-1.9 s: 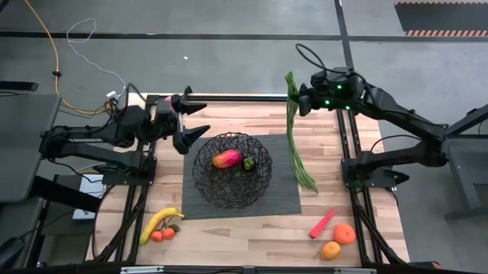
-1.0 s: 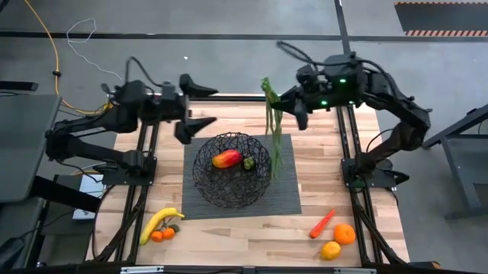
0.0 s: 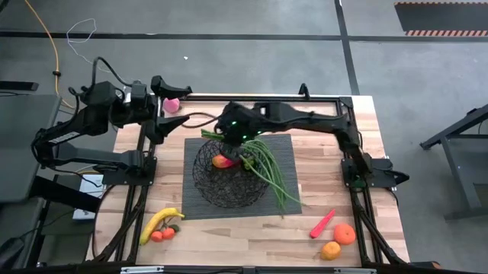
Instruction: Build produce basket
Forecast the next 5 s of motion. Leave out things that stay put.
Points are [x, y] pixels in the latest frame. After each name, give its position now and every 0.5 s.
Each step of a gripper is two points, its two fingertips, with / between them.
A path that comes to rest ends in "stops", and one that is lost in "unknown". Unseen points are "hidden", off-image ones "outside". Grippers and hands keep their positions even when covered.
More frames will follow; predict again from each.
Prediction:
bundle of long green beans: [258, 157] [259, 146] [262, 122] [271, 131] [265, 139] [264, 139] [263, 139] [255, 121] [250, 105] [255, 100] [255, 100]
robot's left gripper: [190, 92]/[189, 116] [191, 91]/[192, 115] [223, 90]/[222, 114] [250, 92]/[246, 116] [271, 99]/[266, 124] [270, 103]/[269, 112] [266, 105]/[266, 107] [256, 93]/[256, 94] [255, 73]/[255, 75] [256, 64]/[256, 65] [256, 63]/[256, 65]
robot's right gripper: [223, 141]/[223, 141] [229, 126]/[229, 126] [256, 99]/[256, 99] [267, 113]/[267, 113] [261, 117]/[261, 117] [258, 120]/[258, 120] [258, 120]/[258, 119] [262, 124]/[265, 110] [276, 121]/[280, 104] [276, 136]/[280, 122] [264, 142]/[267, 130]

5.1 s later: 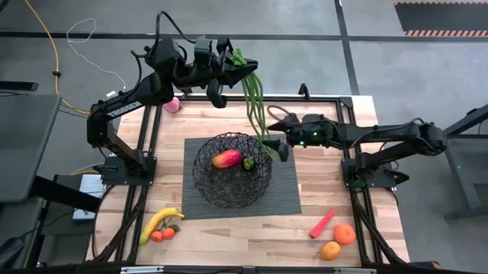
bundle of long green beans: [255, 100] [254, 100] [254, 100] [246, 102] [239, 104] [232, 125] [229, 162] [228, 177] stops
robot's left gripper: [256, 63]/[256, 65] [256, 63]/[256, 65] [256, 64]/[256, 66] [256, 64]/[256, 65] [238, 55]/[238, 56] [227, 101]/[227, 102] [230, 143]/[230, 144] [223, 161]/[223, 162] [220, 163]/[220, 163] [221, 167]/[221, 167] [220, 169]/[221, 170]
robot's right gripper: [262, 142]/[266, 129] [255, 144]/[260, 132] [250, 141]/[256, 129] [253, 134]/[254, 133] [263, 121]/[264, 121] [256, 134]/[256, 134] [243, 164]/[243, 164] [238, 173]/[238, 173] [238, 178]/[238, 178] [237, 172]/[237, 172] [241, 173]/[241, 173]

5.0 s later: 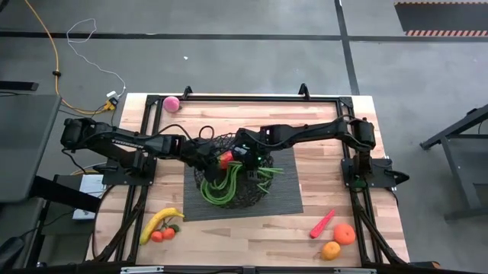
robot's left gripper: [220, 169]/[221, 170] [218, 160]/[222, 165] [221, 156]/[224, 163] [220, 154]/[223, 162] [216, 154]/[217, 165] [219, 147]/[221, 159] [204, 139]/[205, 151] [170, 167]/[170, 169] [182, 166]/[182, 166] [197, 158]/[197, 158] [210, 162]/[210, 162]
robot's right gripper: [241, 173]/[241, 173] [242, 173]/[242, 173] [245, 174]/[245, 174] [247, 175]/[247, 175] [248, 175]/[248, 175] [250, 174]/[250, 174] [259, 177]/[259, 177] [257, 177]/[257, 177] [256, 176]/[256, 176] [256, 177]/[256, 177] [257, 184]/[257, 184]

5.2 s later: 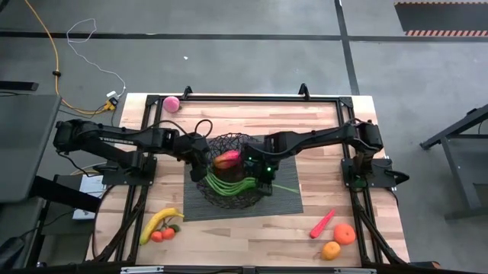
robot's left gripper: [209, 163]/[209, 163] [209, 173]/[209, 173] [212, 177]/[212, 177] stops
robot's right gripper: [259, 192]/[259, 192] [262, 199]/[262, 199] [262, 199]/[262, 199] [266, 186]/[266, 186] [262, 174]/[262, 173] [259, 174]/[258, 174] [252, 167]/[252, 167] [261, 178]/[261, 177] [260, 184]/[260, 184] [258, 184]/[258, 184] [257, 186]/[256, 186]

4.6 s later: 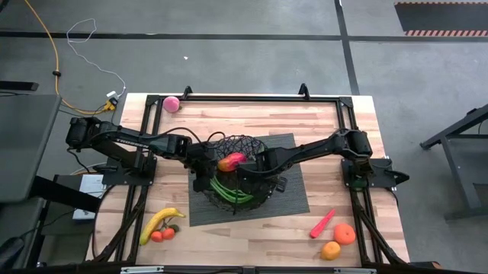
robot's left gripper: [212, 178]/[212, 178] [212, 177]/[212, 177] [212, 177]/[212, 177] [213, 177]/[213, 177] [213, 177]/[213, 177] [214, 177]/[214, 177] [216, 175]/[216, 176] [225, 155]/[225, 163] [221, 126]/[221, 135] [204, 122]/[204, 130] [203, 123]/[203, 130]
robot's right gripper: [258, 183]/[258, 183] [256, 187]/[253, 185] [265, 182]/[255, 177] [269, 178]/[259, 173] [271, 171]/[262, 165] [274, 158]/[268, 147] [284, 164]/[281, 155] [281, 163]/[279, 154] [288, 159]/[288, 150] [276, 154]/[277, 146] [275, 150]/[276, 143]

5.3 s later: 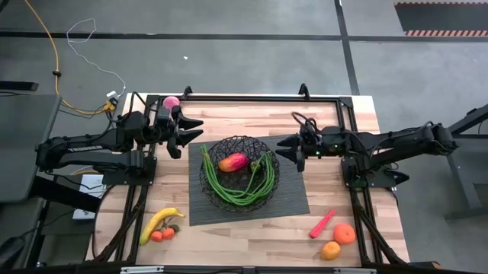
red-orange carrot: [322, 225] [322, 225] [322, 225] [322, 225] [322, 226] [322, 224] [319, 213] [300, 188] [284, 167] [268, 145] [244, 160]
robot's right gripper: [275, 151]/[277, 145] [304, 199]/[310, 198] [320, 229]/[329, 229] [318, 225]/[327, 226] [319, 225]/[328, 226] [320, 223]/[326, 223] [322, 214]/[324, 214] [292, 178]/[293, 177] [263, 142]/[263, 140] [263, 141]/[263, 139] [238, 163]/[238, 161]

